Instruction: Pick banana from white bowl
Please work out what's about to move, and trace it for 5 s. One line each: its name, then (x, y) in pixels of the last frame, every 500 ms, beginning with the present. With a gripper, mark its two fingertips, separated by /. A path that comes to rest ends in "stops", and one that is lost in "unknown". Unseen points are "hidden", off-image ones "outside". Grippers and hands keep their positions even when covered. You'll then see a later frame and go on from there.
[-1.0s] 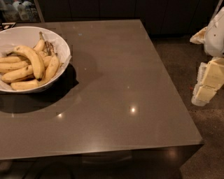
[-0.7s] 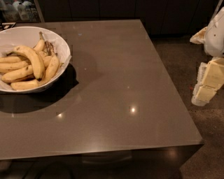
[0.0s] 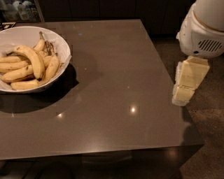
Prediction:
robot gripper: (179, 103)/(177, 38) (154, 102)/(156, 37) (134, 92)/(139, 31) (116, 79)/(125, 21) (106, 69)/(117, 12) (93, 69)/(105, 13) (70, 72)/(83, 15) (65, 70)/(80, 14) (55, 67)/(72, 11) (30, 69)/(50, 14) (16, 71)/(33, 18)

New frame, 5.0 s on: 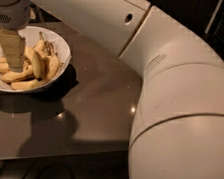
curved yellow banana: (31, 59) (31, 59) (31, 59) (31, 59) (31, 59) (31, 59) (30, 59) (29, 59) (25, 59) (22, 58) (26, 61)
robot gripper: (16, 71)/(33, 18) (15, 70)/(34, 26) (16, 70)/(38, 34) (18, 70)/(42, 39) (21, 74)/(46, 46) (25, 73)/(43, 53) (29, 71)/(39, 58) (29, 69)/(37, 57) (26, 65)/(31, 54) (21, 64)/(27, 53) (26, 68)/(31, 56)

